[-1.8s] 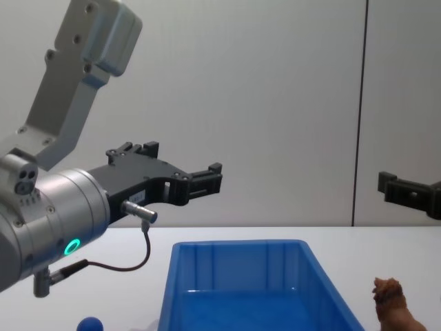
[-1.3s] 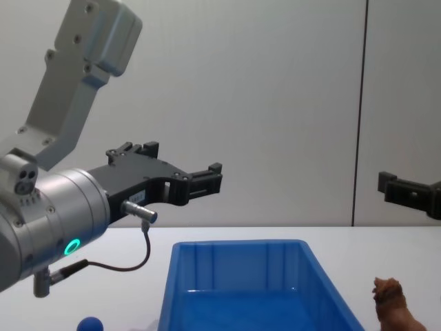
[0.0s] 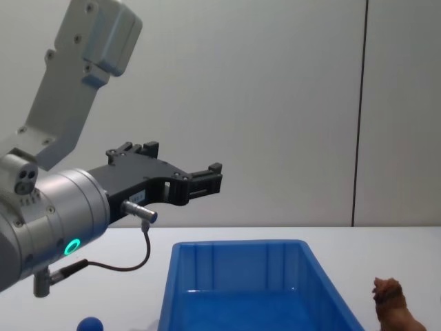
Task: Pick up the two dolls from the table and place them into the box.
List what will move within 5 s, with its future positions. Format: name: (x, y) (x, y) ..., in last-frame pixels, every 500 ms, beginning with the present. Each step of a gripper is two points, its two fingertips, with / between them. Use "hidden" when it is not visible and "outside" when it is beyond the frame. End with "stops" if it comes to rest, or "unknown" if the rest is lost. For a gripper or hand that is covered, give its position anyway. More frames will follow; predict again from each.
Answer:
pink toy pig: hidden hidden hidden hidden (420, 275) (370, 286) (320, 297) (278, 316) (269, 329) stops
right gripper: outside outside outside outside outside outside outside (283, 247)/(331, 228) (301, 254)/(360, 233) (345, 273)/(401, 252) (391, 302)/(440, 282)

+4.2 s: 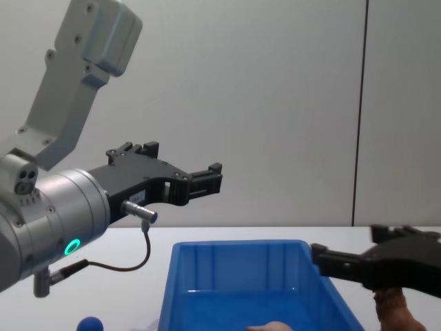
brown toy lion: (397, 313) (397, 313) (397, 313) (397, 313) (397, 300) (376, 264) (325, 223) (254, 297) (245, 299) stops
left gripper: (153, 152)/(216, 177) (153, 152)/(216, 177) (153, 152)/(216, 177) (153, 152)/(216, 177) (153, 152)/(216, 177) (153, 152)/(216, 177) (153, 152)/(216, 177) (153, 152)/(216, 177) (153, 152)/(216, 177) (153, 152)/(216, 177) (140, 163)/(204, 186)
right gripper: (317, 255)/(378, 234) (363, 284)/(417, 264) (387, 314)/(440, 297) (382, 330)/(440, 320) outside (373, 296)/(395, 290) (321, 254)/(342, 248) (272, 242)/(309, 233) (275, 240)/(333, 227) (331, 244)/(396, 232) (353, 248)/(419, 236)

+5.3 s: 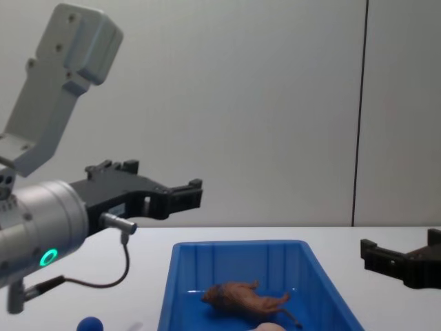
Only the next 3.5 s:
blue peg doll: (90, 328) (90, 328) (90, 328) (90, 328) (86, 329) (92, 310) (123, 262) (150, 231)
left gripper: (132, 170)/(197, 192) (96, 214)/(163, 232) (75, 261)/(141, 280) (70, 311)/(124, 328) (74, 326)/(107, 330) (82, 304)/(108, 309) (111, 250)/(135, 255) (139, 219)/(162, 223)

